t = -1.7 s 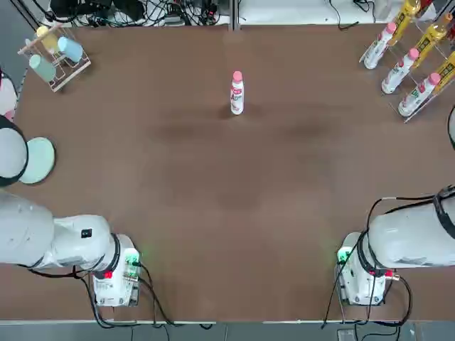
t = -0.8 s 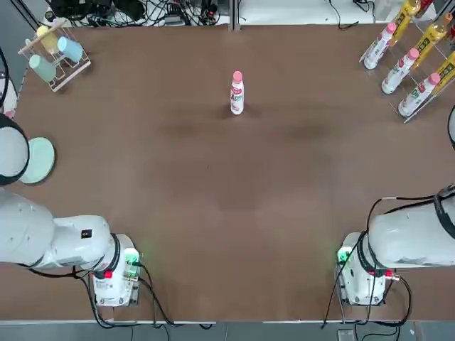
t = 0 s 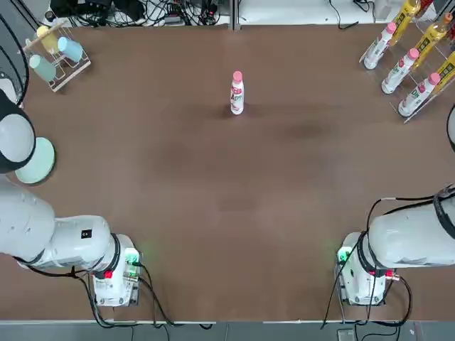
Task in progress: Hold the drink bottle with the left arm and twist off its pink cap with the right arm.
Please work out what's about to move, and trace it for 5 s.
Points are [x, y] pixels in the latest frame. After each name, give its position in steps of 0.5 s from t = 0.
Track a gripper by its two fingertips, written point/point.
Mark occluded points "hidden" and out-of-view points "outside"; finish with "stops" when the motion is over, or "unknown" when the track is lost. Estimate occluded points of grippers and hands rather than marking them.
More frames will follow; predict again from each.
left gripper: outside outside [146, 18]/[144, 3] [170, 29]/[166, 9] [189, 45]/[184, 25] [206, 63]/[200, 43] [217, 79]/[212, 59] [223, 88]/[218, 67] [226, 91]/[222, 71] [229, 95]/[226, 74] [231, 98]/[228, 77]

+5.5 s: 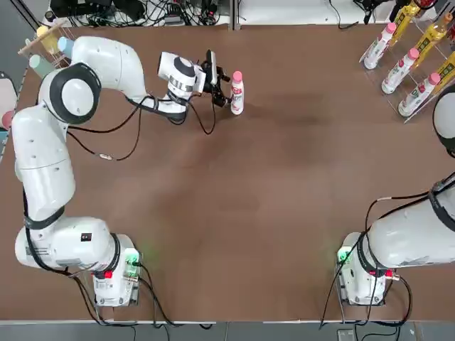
left gripper: [232, 101]/[230, 80] [233, 112]/[232, 89] [236, 114]/[234, 93] [234, 112]/[233, 91] [233, 110]/[232, 88] [233, 109]/[232, 87] [233, 109]/[232, 87] [235, 111]/[234, 90] [237, 112]/[236, 92] [238, 110]/[237, 94] [239, 107]/[237, 96]
right gripper: [365, 23]/[391, 21] [365, 23]/[391, 21] [365, 23]/[390, 21] [361, 22]/[387, 19] [359, 22]/[385, 19] [359, 21]/[385, 18] [359, 21]/[385, 18] [359, 21]/[385, 18] [358, 22]/[383, 19] [354, 22]/[379, 20] [349, 22]/[373, 21]

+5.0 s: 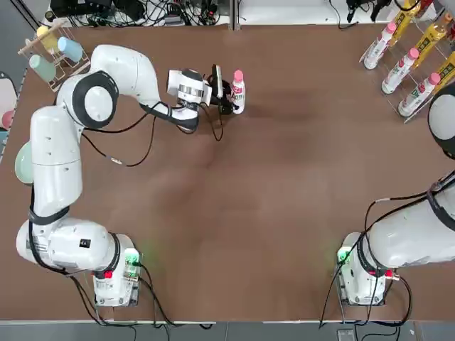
right gripper: [349, 22]/[373, 21] [318, 31]/[340, 30] [277, 48]/[298, 48] [252, 60]/[271, 63] [239, 67]/[258, 71] [234, 70]/[251, 75] [233, 70]/[249, 75] [232, 73]/[246, 78] stops

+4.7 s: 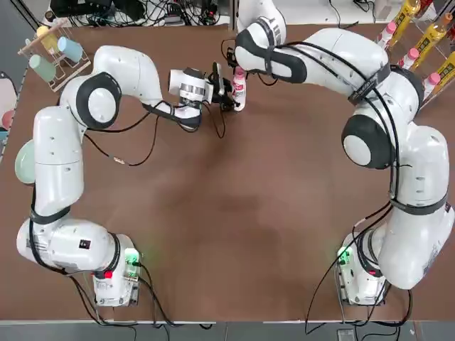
right gripper: [233, 75]/[247, 80] [234, 73]/[246, 77] [235, 73]/[245, 75] [235, 72]/[245, 75] [235, 72]/[245, 75] [235, 73]/[245, 75] [235, 74]/[246, 73] [235, 74]/[246, 72] stops

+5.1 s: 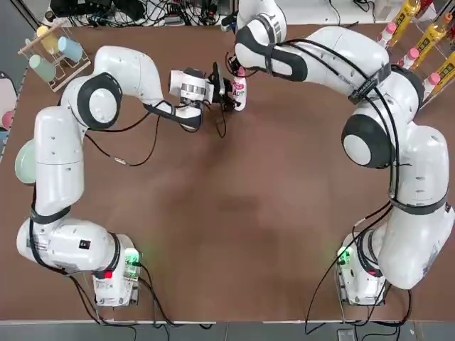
white drink bottle: [240, 92] [240, 92] [238, 90] [237, 88] [237, 87] [237, 86] [237, 86] [237, 86] [237, 86] [236, 84] [234, 81]
pink bottle cap: [241, 71] [241, 71] [241, 70] [241, 70] [241, 69] [255, 63] [270, 66] [278, 75] [277, 90] [272, 97] [272, 98]
left gripper: [241, 104]/[239, 92] [241, 104]/[239, 92] [240, 102]/[238, 91] [238, 101]/[237, 89] [238, 100]/[237, 89] [238, 100]/[237, 89] [238, 100]/[237, 89] [238, 100]/[237, 89] [238, 101]/[236, 84] [236, 99]/[234, 80] [232, 89]/[228, 72]
right gripper: [237, 76]/[245, 69] [237, 76]/[245, 69] [237, 75]/[245, 68] [237, 74]/[245, 68] [237, 73]/[245, 67] [250, 67]/[259, 61] [265, 70]/[274, 64] [274, 79]/[283, 73] [272, 93]/[281, 87] [269, 99]/[278, 93] [279, 80]/[292, 72]

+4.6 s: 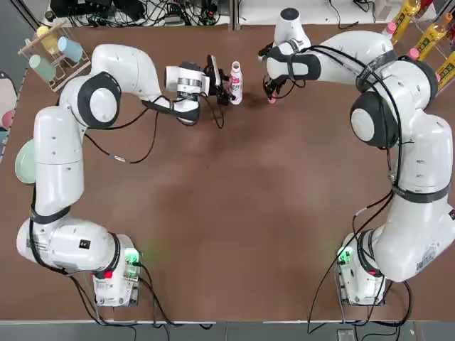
left gripper: [235, 99]/[233, 79] [231, 87]/[227, 70] [227, 75]/[220, 61] [214, 55]/[208, 40] [195, 36]/[190, 20] [158, 30]/[155, 12] outside outside outside outside outside
right gripper: [269, 100]/[278, 94] [282, 75]/[295, 67] [295, 50]/[313, 40] [340, 29]/[363, 22] [385, 12]/[411, 9] [400, 11]/[423, 7] outside outside outside outside outside

